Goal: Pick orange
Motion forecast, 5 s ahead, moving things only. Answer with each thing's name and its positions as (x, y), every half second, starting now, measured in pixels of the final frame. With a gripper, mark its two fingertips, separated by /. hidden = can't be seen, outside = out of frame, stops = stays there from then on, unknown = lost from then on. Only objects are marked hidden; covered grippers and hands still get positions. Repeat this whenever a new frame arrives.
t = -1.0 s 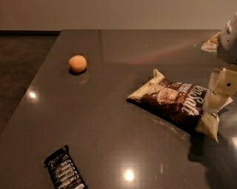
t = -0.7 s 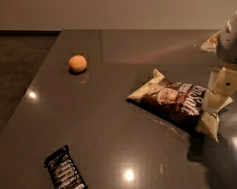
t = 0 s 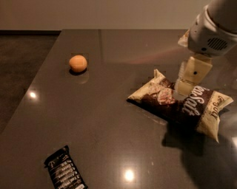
robot gripper: (178, 97)/(180, 43) (156, 90)/(164, 41) (134, 83)/(149, 40) (115, 79)/(133, 38) (97, 77)/(117, 38) (85, 76)/(105, 39) (75, 76)/(94, 41) (68, 76)/(87, 43) (64, 76)/(83, 45) (69, 73)/(80, 54) (72, 71)/(80, 59)

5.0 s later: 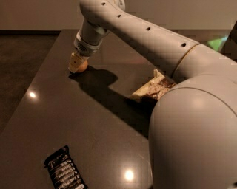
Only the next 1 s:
orange: (79, 64) (79, 60) (79, 52)
robot gripper: (72, 71)/(80, 59) (73, 66)/(80, 54) (73, 59)/(81, 47)

